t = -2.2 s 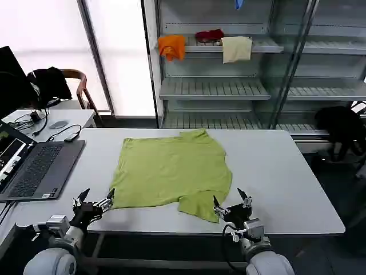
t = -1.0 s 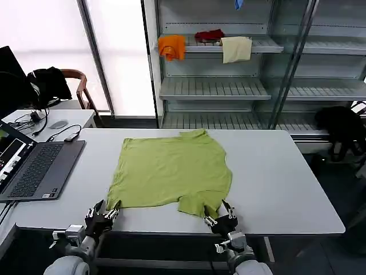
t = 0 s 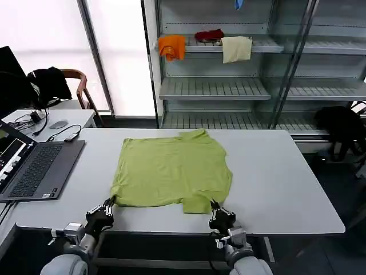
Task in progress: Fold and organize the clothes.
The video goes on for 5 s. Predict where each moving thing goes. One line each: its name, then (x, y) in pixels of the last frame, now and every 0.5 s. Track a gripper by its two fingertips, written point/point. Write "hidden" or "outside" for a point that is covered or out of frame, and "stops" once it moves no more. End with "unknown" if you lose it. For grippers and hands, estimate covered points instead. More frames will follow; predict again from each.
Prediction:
green t-shirt: (173, 172) (173, 166) (172, 161) (172, 157) (172, 157) (172, 157) (172, 157) (171, 157) (171, 160) (170, 162) (169, 169)
robot's left gripper: (113, 196)/(113, 196) (112, 178)/(112, 178) (114, 168)/(114, 168) (115, 164)/(115, 164) (104, 159)/(123, 160) (100, 162)/(119, 163) (101, 171)/(120, 172) (106, 173)/(118, 174) (114, 175)/(114, 176) (115, 176)/(115, 176) (107, 184)/(107, 184)
robot's right gripper: (211, 193)/(211, 193) (206, 171)/(206, 171) (202, 155)/(202, 155) (201, 150)/(204, 149) (201, 143)/(218, 139) (210, 145)/(228, 141) (216, 162)/(234, 158) (223, 168)/(230, 167) (224, 170)/(224, 170) (222, 170)/(222, 170) (224, 181)/(224, 181)

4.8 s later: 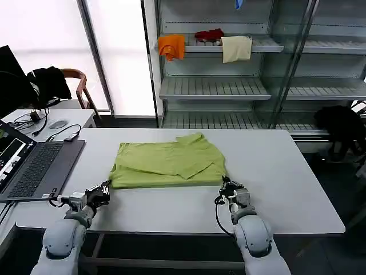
green t-shirt: (169, 163) (169, 178) (169, 187) (169, 188) (169, 189) (169, 189) (169, 189) (168, 188) (165, 186) (164, 188) (164, 191)
robot's left gripper: (110, 180)/(110, 180) (105, 194)/(105, 194) (90, 207)/(112, 210) (88, 187)/(110, 189) (100, 164)/(119, 166) (109, 158)/(126, 160) (115, 160)/(122, 161) (121, 161)/(121, 161) (118, 157)/(118, 157) (115, 157)/(115, 157) (113, 168)/(113, 168)
robot's right gripper: (223, 175)/(223, 175) (227, 195)/(227, 195) (222, 210)/(243, 205) (217, 183)/(238, 178) (201, 156)/(219, 152) (196, 148)/(212, 145) (203, 151)/(205, 150) (203, 153)/(203, 153) (202, 149)/(202, 149) (198, 150)/(198, 150) (203, 172)/(203, 172)

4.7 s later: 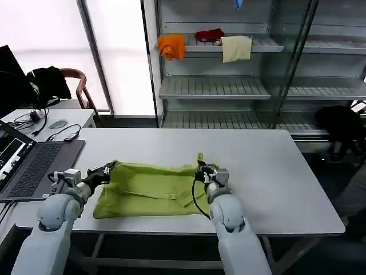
green t-shirt: (164, 190) (164, 192) (164, 195) (165, 197) (165, 197) (164, 197) (163, 197) (162, 197) (119, 190) (103, 188) (119, 191)
robot's left gripper: (114, 161)/(114, 161) (112, 172)/(112, 172) (112, 179)/(115, 180) (102, 178)/(121, 184) (95, 184)/(114, 186) (108, 189)/(108, 189) (111, 190)/(111, 190) (106, 187)/(106, 187) (59, 168)/(59, 168) (57, 158)/(57, 158) (116, 168)/(116, 168)
robot's right gripper: (199, 159)/(199, 159) (206, 178)/(206, 178) (200, 185)/(218, 183) (210, 184)/(230, 181) (213, 169)/(234, 165) (212, 164)/(234, 159) (212, 162)/(234, 157) (214, 160)/(236, 155) (214, 161)/(236, 156) (216, 166)/(238, 161) (216, 169)/(237, 165)

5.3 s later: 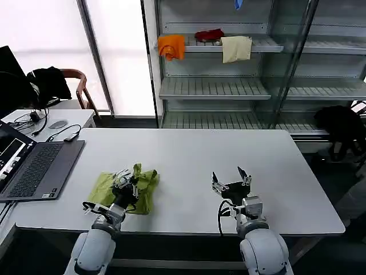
green t-shirt: (124, 192) (124, 192) (125, 192) (126, 192) (126, 192) (127, 192) (129, 192) (116, 187) (101, 181) (85, 175) (134, 181)
robot's left gripper: (136, 174)/(136, 174) (141, 175)/(158, 184) (152, 179)/(170, 187) (106, 171)/(126, 174) (88, 181)/(108, 180) (100, 185)/(100, 185) (104, 187)/(104, 187) (96, 183)/(96, 183) (56, 154)/(56, 154) (86, 159)/(87, 159) (152, 170)/(152, 171)
robot's right gripper: (215, 169)/(236, 165) (212, 170)/(233, 165) (211, 171)/(232, 166) (208, 171)/(229, 166) (210, 172)/(231, 167) (208, 172)/(229, 167) (210, 172)/(230, 167) (211, 170)/(232, 165) (211, 170)/(232, 165) (218, 176)/(238, 171) (222, 175)/(242, 171)

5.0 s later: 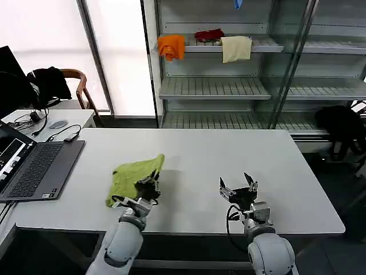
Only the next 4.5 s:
green t-shirt: (134, 181) (158, 183) (158, 183) (158, 183) (163, 183) (175, 183) (184, 184) stops
robot's left gripper: (152, 170)/(152, 171) (171, 155)/(190, 164) (141, 150)/(160, 154) (120, 151)/(139, 153) (113, 151)/(132, 152) (112, 152)/(132, 153) (117, 153)/(137, 154) (110, 154)/(130, 155) (107, 164)/(126, 164) (112, 165)/(130, 165)
robot's right gripper: (222, 175)/(242, 171) (216, 173)/(236, 169) (193, 178)/(211, 176) (188, 187)/(188, 187) (184, 187)/(184, 187) (196, 181)/(196, 181) (204, 179)/(221, 180) (223, 172)/(242, 170) (255, 167)/(275, 164) (255, 164)/(275, 161)

